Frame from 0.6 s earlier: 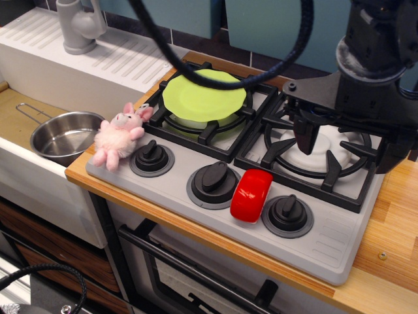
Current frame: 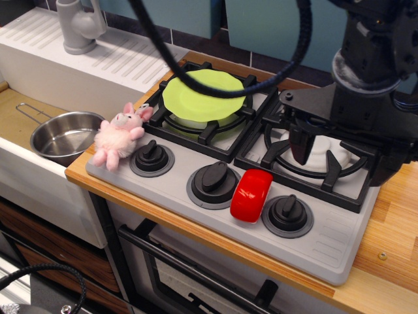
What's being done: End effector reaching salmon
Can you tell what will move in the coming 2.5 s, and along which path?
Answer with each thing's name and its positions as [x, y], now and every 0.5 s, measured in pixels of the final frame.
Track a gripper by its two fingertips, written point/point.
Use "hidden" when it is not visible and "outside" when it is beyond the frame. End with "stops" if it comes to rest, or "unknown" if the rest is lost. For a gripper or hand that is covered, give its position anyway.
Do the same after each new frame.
black robot gripper: [301, 164]/[376, 186] [256, 140]/[319, 159] [235, 132]/[292, 152] [226, 147]/[284, 169] [239, 160]/[297, 183] [249, 168]/[306, 191]

